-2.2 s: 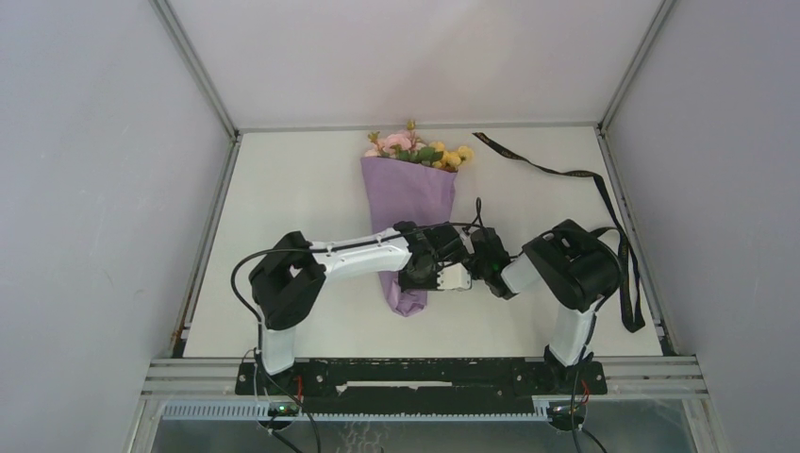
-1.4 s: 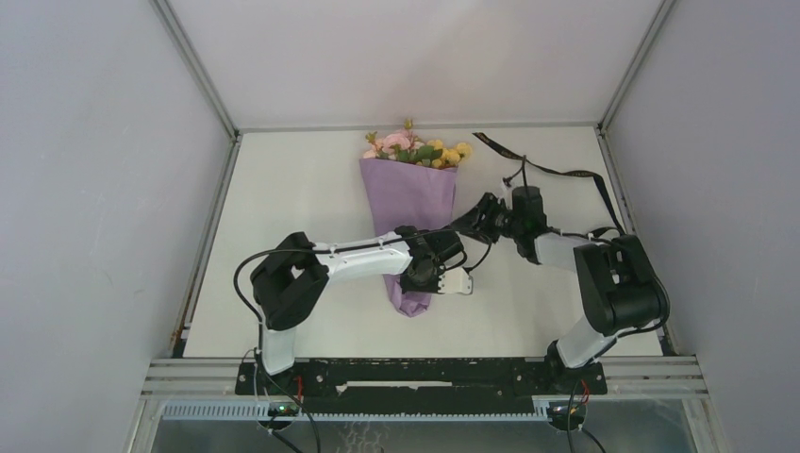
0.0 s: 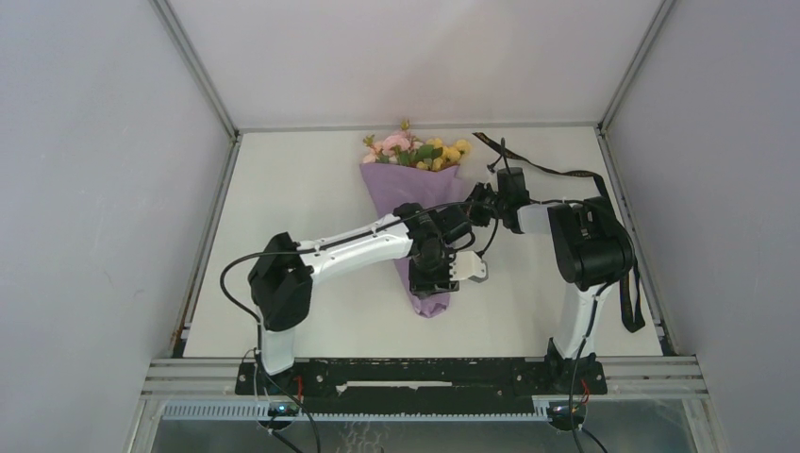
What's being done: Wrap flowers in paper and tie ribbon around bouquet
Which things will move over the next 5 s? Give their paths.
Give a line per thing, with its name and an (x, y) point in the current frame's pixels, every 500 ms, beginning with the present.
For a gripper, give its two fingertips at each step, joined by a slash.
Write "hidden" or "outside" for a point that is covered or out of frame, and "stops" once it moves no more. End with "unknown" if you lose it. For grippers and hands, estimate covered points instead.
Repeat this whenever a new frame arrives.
flower bouquet in purple paper: (418, 210) (418, 210) (419, 214) (421, 228) (421, 228) (422, 231) (422, 234) stops
robot's left gripper: (424, 283)/(423, 299) (422, 271)/(422, 271) (443, 292)/(443, 292) (454, 297)/(454, 309) (446, 309)/(446, 312) (461, 322)/(459, 343) (454, 268)/(455, 288) (456, 272)/(455, 295) (451, 275)/(451, 297) stops
robot's right gripper: (451, 215)/(451, 215) (451, 213)/(451, 213) (452, 212)/(452, 212) (452, 211)/(452, 211) (453, 214)/(453, 214) (452, 215)/(452, 215) (455, 209)/(455, 209) (477, 199)/(486, 205) (537, 109)/(560, 114) (519, 156)/(544, 157) (509, 173)/(518, 172)

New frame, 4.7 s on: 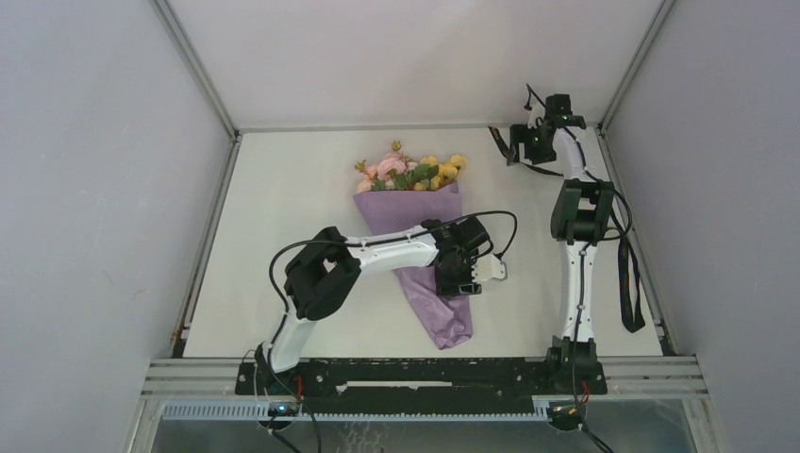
flower bouquet in purple paper: (420, 238) (420, 238) (420, 238) (419, 238) (417, 238) (403, 233) (401, 204) (405, 202) (406, 203) (408, 204) (416, 205)
black ribbon with gold lettering: (602, 224) (600, 230) (582, 250) (580, 253) (579, 255) (578, 255) (578, 249) (580, 249) (581, 254) (585, 274) (544, 294)
robot's left gripper: (450, 277)/(450, 298) (449, 277)/(450, 298) (448, 275)/(449, 297) (449, 275)/(449, 297) (448, 275)/(448, 297) (442, 268)/(440, 292) (476, 209)/(474, 241) (487, 229)/(483, 257) (485, 250)/(482, 256) (483, 288)/(483, 288) (407, 335)/(407, 335)
robot's right gripper: (510, 164)/(533, 164) (502, 186)/(502, 186) (467, 226)/(485, 229) (452, 242)/(472, 248) (440, 244)/(456, 251) (436, 242)/(436, 242) (437, 205)/(437, 205) (443, 207)/(443, 207) (443, 211)/(443, 211) (444, 210)/(444, 210) (447, 206)/(447, 206)

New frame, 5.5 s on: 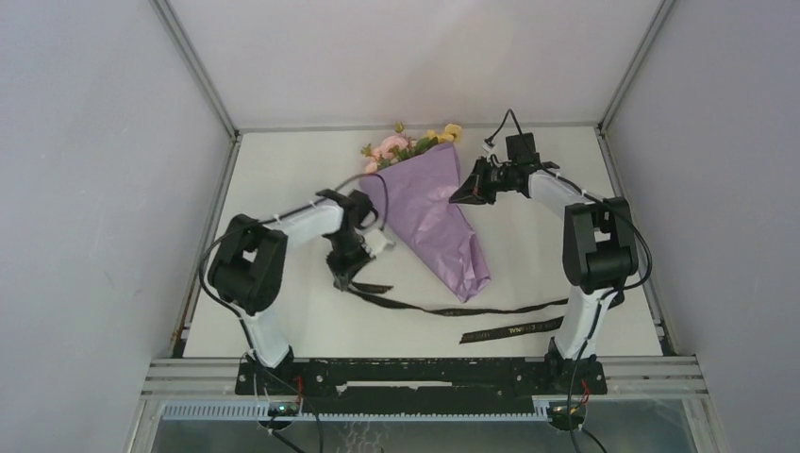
flower bouquet in purple paper: (426, 205) (410, 230) (400, 246) stops
black ribbon with gold lettering: (491, 312) (472, 290) (465, 282) (469, 288) (469, 288) (469, 288) (468, 284) (462, 274) (424, 258) (414, 280) (413, 272)
robot's left gripper: (344, 289)/(344, 289) (329, 222)/(329, 222) (403, 233)/(403, 233) (418, 272)/(418, 272) (418, 270)/(418, 270) (416, 264)/(416, 264) (415, 263)/(415, 263) (415, 264)/(415, 264) (414, 263)/(414, 263) (407, 251)/(407, 251) (371, 234)/(371, 234)
robot's right gripper: (450, 200)/(450, 200) (436, 242)/(436, 242) (416, 262)/(416, 262) (429, 255)/(451, 258) (461, 326)/(463, 292) (504, 343)/(503, 313) (508, 347)/(505, 317) (505, 335)/(505, 335) (431, 246)/(431, 246) (397, 275)/(397, 275) (399, 254)/(399, 254)

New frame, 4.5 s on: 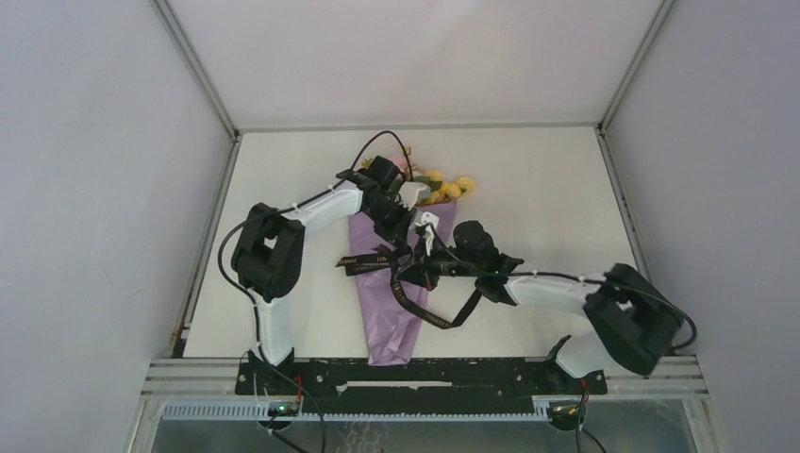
black ribbon with gold lettering: (414, 282) (412, 272) (415, 267) (418, 261) (419, 259) (419, 259) (418, 259) (417, 258) (416, 256) (414, 250) (402, 246)
robot's left gripper: (406, 250)/(406, 250) (366, 234)/(366, 234) (372, 264)/(372, 264) (402, 223)/(402, 223) (412, 202)/(412, 202) (415, 204)/(415, 204) (416, 208)/(416, 208) (361, 185)/(370, 205) (369, 208)/(373, 217) (347, 228)/(347, 228) (291, 262)/(291, 262)
robot's right gripper: (396, 274)/(396, 274) (397, 250)/(397, 250) (375, 223)/(375, 223) (392, 214)/(397, 214) (415, 213)/(421, 216) (416, 223)/(423, 222) (413, 212)/(413, 212) (417, 218)/(417, 218) (419, 219)/(419, 219) (430, 207)/(430, 207) (433, 216)/(433, 216)

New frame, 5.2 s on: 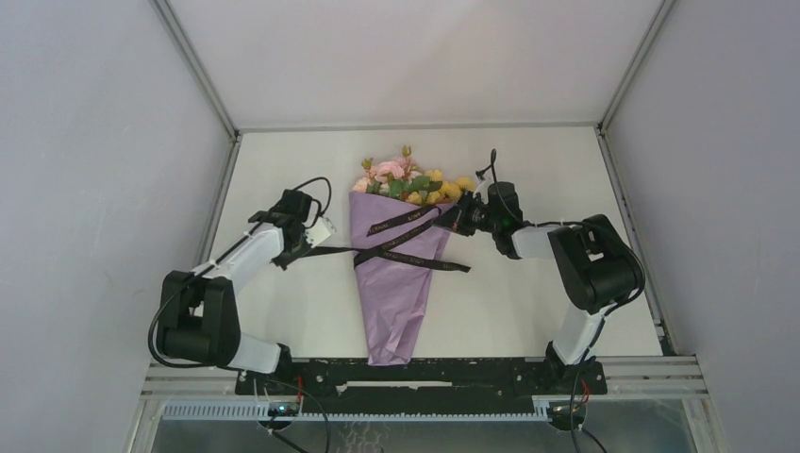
robot's left gripper: (276, 260)/(276, 260) (347, 227)/(355, 251) (387, 254)/(388, 267) (390, 247)/(390, 247) (401, 242)/(401, 242) (405, 243)/(405, 243) stops
robot's right gripper: (432, 221)/(432, 221) (425, 226)/(425, 226) (426, 230)/(426, 230) (424, 239)/(424, 239) (422, 273)/(423, 273) (444, 259)/(452, 258) (444, 269)/(450, 265) (430, 282)/(438, 277) (435, 265)/(446, 260) (439, 255)/(451, 250) (432, 255)/(442, 251)

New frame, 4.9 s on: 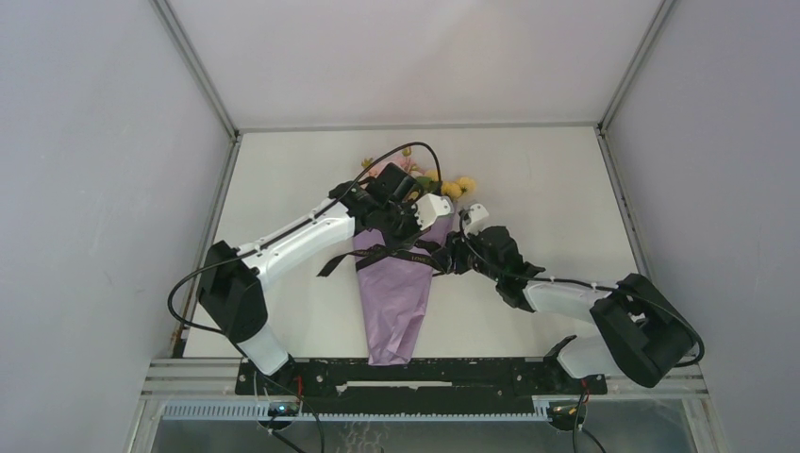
robot's right gripper: (433, 253)/(444, 248) (431, 261)/(440, 256) (433, 269)/(440, 266) (433, 274)/(441, 272) (432, 285)/(440, 282) (439, 271)/(450, 268) (441, 250)/(450, 246) (448, 248)/(456, 242) (422, 287)/(429, 278) (428, 258)/(437, 250) (430, 252)/(440, 244)

